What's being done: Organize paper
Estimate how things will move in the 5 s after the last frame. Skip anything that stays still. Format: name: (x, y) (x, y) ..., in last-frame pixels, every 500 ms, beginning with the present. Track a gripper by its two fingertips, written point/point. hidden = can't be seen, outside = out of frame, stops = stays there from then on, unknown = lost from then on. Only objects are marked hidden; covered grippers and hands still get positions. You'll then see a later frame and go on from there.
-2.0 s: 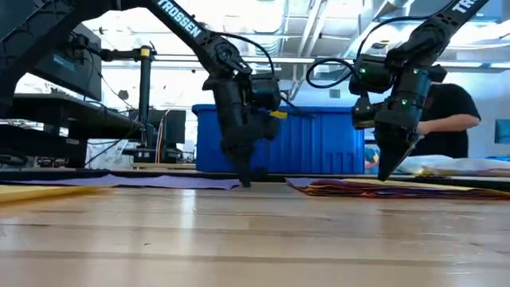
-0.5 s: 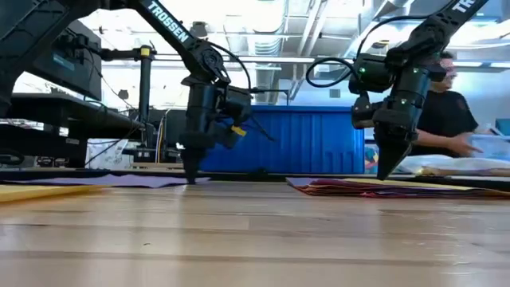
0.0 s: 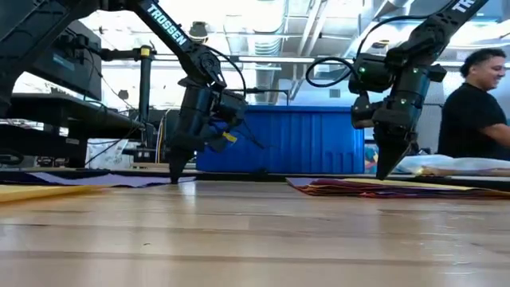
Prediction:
left gripper: (175, 184)/(174, 183) (197, 183)/(195, 183) (189, 182)/(187, 180) (193, 170)/(191, 168) (220, 153)/(202, 147) (268, 136)/(224, 126) (294, 146)/(244, 138) (311, 169)/(256, 162) (321, 169)/(260, 168) (329, 163)/(273, 161) (312, 182)/(270, 174)
right gripper: (382, 180)/(379, 179) (382, 181)/(379, 179) (382, 181)/(379, 179) (382, 181)/(379, 179) (381, 181)/(378, 179) (376, 170)/(371, 167) (378, 161)/(371, 157) (392, 174)/(383, 171) (390, 180)/(381, 176) (391, 183)/(382, 179) (397, 185)/(386, 181)

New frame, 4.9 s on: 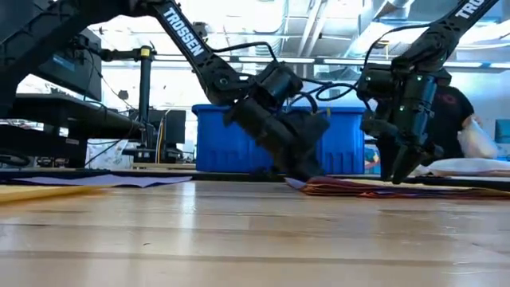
purple paper sheet: (355, 184) (336, 183) (280, 183) (279, 183) (277, 183) (249, 183) (249, 183) (249, 183) (249, 183) (249, 183) (171, 181)
yellow paper sheet: (410, 185) (426, 186) stops
stack of colored paper: (394, 190) (382, 191) (357, 191) (357, 191) (357, 191) (352, 191) stops
left gripper: (317, 183)/(273, 175) (293, 180)/(261, 174) (226, 179)/(222, 175) (269, 169)/(264, 164) (261, 183)/(257, 179) (233, 179)/(229, 176) (280, 152)/(276, 149) (284, 164)/(279, 161) (290, 170)/(285, 166) (286, 180)/(280, 177) (239, 179)/(235, 176)
right gripper: (396, 184)/(385, 180) (403, 187)/(391, 186) (402, 189)/(391, 187) (367, 173)/(360, 168) (363, 188)/(356, 186) (370, 187)/(366, 186) stops

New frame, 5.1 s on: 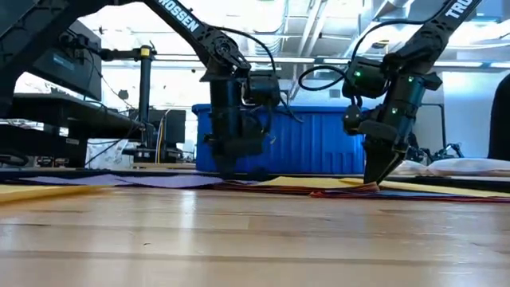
purple paper sheet: (151, 181) (148, 181) (144, 181) (145, 181) (139, 181) (115, 180) stops
left gripper: (227, 178)/(224, 175) (223, 179)/(220, 176) (219, 180)/(217, 178) (230, 172)/(228, 169) (218, 182)/(216, 180) (184, 184)/(181, 183) (208, 168)/(205, 166) (268, 151)/(264, 147) (268, 182)/(259, 180) (262, 180)/(256, 177) (269, 183)/(260, 184)

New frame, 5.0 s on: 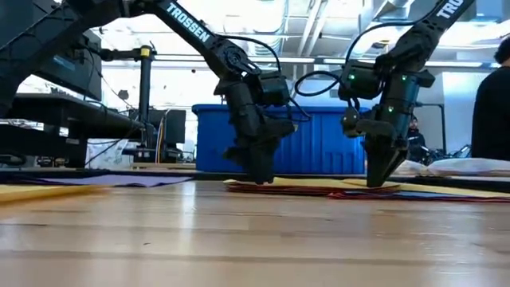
yellow paper sheet: (308, 183) (308, 181) (309, 179) (315, 183) (324, 183) (324, 183) (326, 183) (328, 183) (325, 182) stops
left gripper: (269, 183)/(260, 184) (265, 184)/(260, 183) (261, 185)/(260, 182) (253, 162)/(250, 159) (258, 152)/(255, 149) (264, 173)/(261, 170) (265, 184)/(261, 182) stops
right gripper: (373, 188)/(368, 186) (373, 188)/(368, 186) (374, 188)/(369, 186) (380, 187)/(375, 184) (386, 178)/(377, 172) (397, 177)/(374, 165) (407, 183)/(378, 173) (409, 186)/(379, 178) (399, 186)/(367, 179) (389, 178)/(357, 167) (384, 175)/(354, 161)

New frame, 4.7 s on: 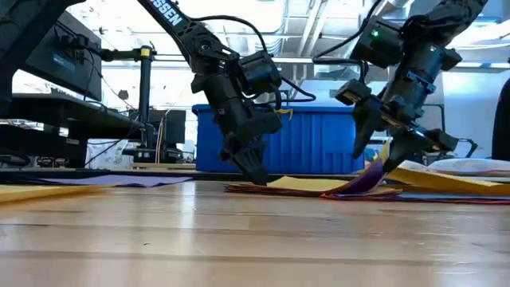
yellow paper sheet: (325, 179) (326, 179) (328, 172) (330, 160) (316, 145) (320, 141) (321, 140) (321, 140) (319, 140) (319, 140) (315, 138)
left gripper: (265, 186)/(261, 183) (265, 186)/(261, 183) (262, 171)/(258, 168) (259, 145)/(255, 142) (245, 118)/(201, 109) (223, 139)/(211, 146) (246, 133)/(238, 144) (262, 110)/(257, 116) (258, 107)/(254, 109) (259, 110)/(254, 110) (259, 107)/(254, 105)
right gripper: (385, 172)/(355, 159) (384, 177)/(354, 163) (371, 171)/(352, 160) (349, 157)/(348, 151) (335, 131)/(337, 127) (334, 120)/(337, 115) (334, 117)/(336, 112) (334, 116)/(337, 111) (335, 116)/(337, 111) (335, 116)/(338, 111) (338, 108)/(338, 101)

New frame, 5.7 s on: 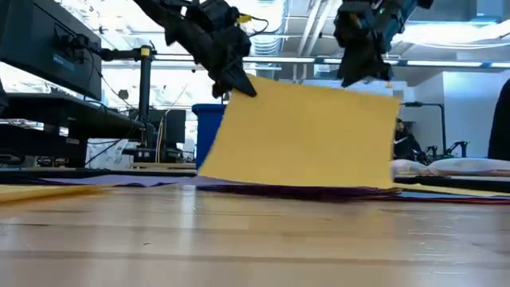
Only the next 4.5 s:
yellow paper sheet: (303, 136) (268, 122) (275, 99) (302, 106) (327, 115) (286, 88) (109, 67) (25, 66) (14, 94) (25, 116)
left gripper: (255, 96)/(250, 94) (255, 59)/(251, 56) (264, 34)/(260, 33) (234, 58)/(209, 54) (201, 54)/(150, 48) outside outside outside outside outside
right gripper: (343, 87)/(338, 77) (323, 79)/(325, 71) (317, 80)/(321, 75) (322, 82)/(326, 77) (326, 79)/(329, 75) (277, 37)/(281, 34) (158, 5)/(162, 6) (57, 4)/(61, 7) outside outside

